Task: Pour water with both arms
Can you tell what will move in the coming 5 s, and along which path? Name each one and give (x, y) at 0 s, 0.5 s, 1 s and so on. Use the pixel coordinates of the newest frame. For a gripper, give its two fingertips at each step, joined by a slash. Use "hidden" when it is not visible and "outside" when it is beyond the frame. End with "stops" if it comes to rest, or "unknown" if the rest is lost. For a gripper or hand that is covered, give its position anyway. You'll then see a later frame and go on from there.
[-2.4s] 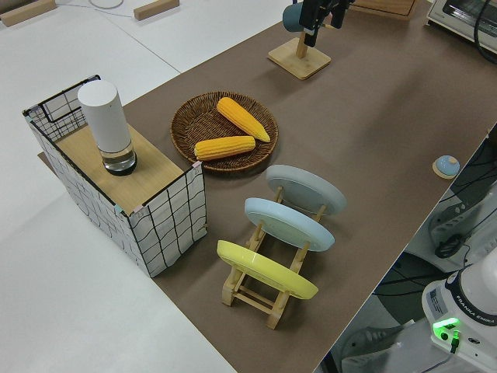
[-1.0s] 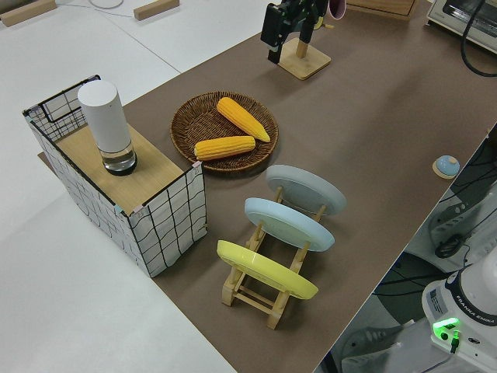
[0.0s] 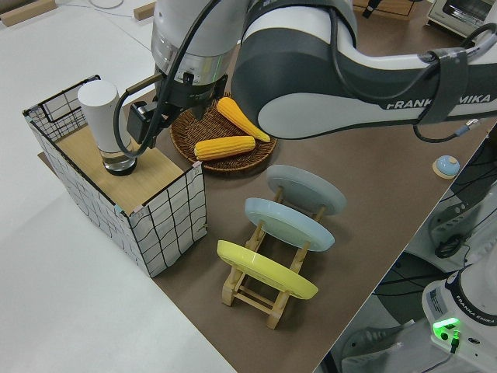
clear bottle with white sleeve: (109, 127) (109, 127) (109, 127) (109, 127) (109, 126) (108, 117) (106, 107) (107, 92) (121, 61) (152, 52) (185, 47)
pink mug: hidden hidden hidden (333, 5) (333, 4) (336, 3) (340, 3) (345, 2) (354, 1) (364, 20) (376, 42)
robot's left gripper: (195, 116)/(151, 142) (154, 118)/(111, 147) (136, 111)/(94, 139) (131, 118)/(89, 145) (127, 117)/(92, 139) (121, 120)/(93, 138) (113, 108)/(85, 127) (119, 84)/(91, 104) (139, 50)/(110, 71) (158, 47)/(130, 66) (209, 35)/(187, 53)
robot's right gripper: (370, 5)/(363, 16) outside/(351, 11) outside/(341, 4) outside outside outside outside outside outside (394, 3)/(394, 4) (399, 39)/(399, 40)

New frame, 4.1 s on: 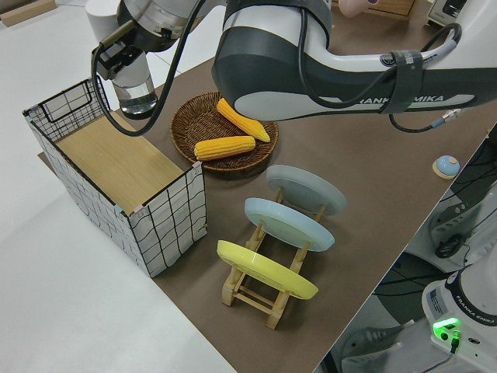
clear bottle with white sleeve: (123, 57) (156, 51) (190, 46) (222, 45) (252, 51) (278, 56) (293, 60) (309, 63) (337, 68) (364, 75) (376, 85)
pink mug: (355, 1) (366, 23) (377, 45) (378, 69) (360, 97) (346, 120) stops
robot's left gripper: (140, 50)/(111, 70) (164, 45)/(137, 64) (215, 35)/(194, 53) (260, 42)/(244, 59) (282, 50)/(267, 67) (281, 52)/(267, 68) (299, 56)/(285, 71) (323, 63)/(309, 77) (347, 69)/(333, 82) (368, 72)/(355, 85) (387, 87)/(374, 100)
robot's right gripper: outside (396, 7)/(396, 8) (400, 44)/(399, 44) (385, 83)/(384, 83) (366, 112)/(365, 113) (367, 106)/(351, 108) (391, 38)/(370, 38) outside outside outside outside

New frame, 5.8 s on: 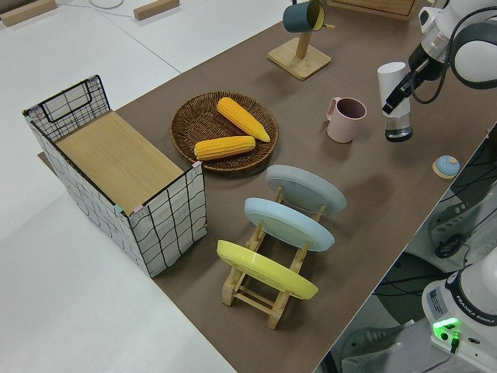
clear bottle with white sleeve: (395, 102) (393, 105) (391, 109) (386, 113) (382, 118) (384, 117) (386, 116) (389, 114) (390, 114) (389, 112) (388, 108)
robot's left gripper: (398, 100)/(386, 112) (394, 108)/(382, 119) (395, 107)/(383, 119) (389, 114)/(378, 126) (385, 114)/(373, 126) (385, 112)/(373, 124) (391, 109)/(379, 120) (393, 110)/(381, 122) (394, 110)/(382, 121) (394, 110)/(382, 121) (392, 105)/(380, 116)

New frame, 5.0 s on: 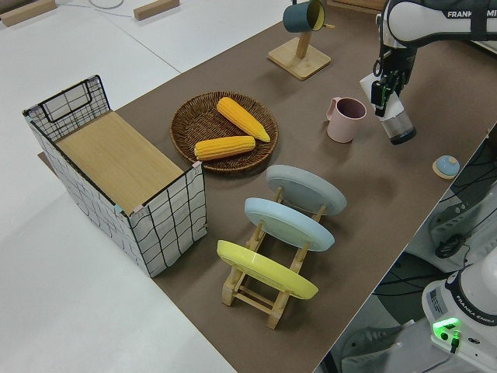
clear bottle with white sleeve: (388, 108) (387, 114) (379, 115) (355, 101) (314, 69) (261, 65) (206, 65) (156, 72) (126, 104) (113, 121) (111, 126)
robot's left gripper: (392, 105)/(380, 116) (391, 111)/(379, 122) (388, 119)/(376, 129) (363, 104)/(351, 116) (317, 65)/(304, 78) (254, 41)/(236, 53) (200, 40)/(176, 56) (157, 74)/(131, 92) (130, 107)/(102, 125) (124, 120)/(96, 138) (123, 122)/(95, 140)

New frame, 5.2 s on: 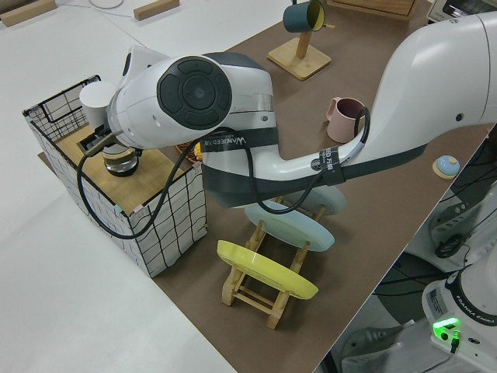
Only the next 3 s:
robot's left gripper: (125, 121)/(92, 141) (129, 117)/(87, 144) (149, 114)/(105, 142) (192, 114)/(147, 142) (235, 85)/(200, 115) (259, 59)/(227, 82) (290, 37)/(261, 58)

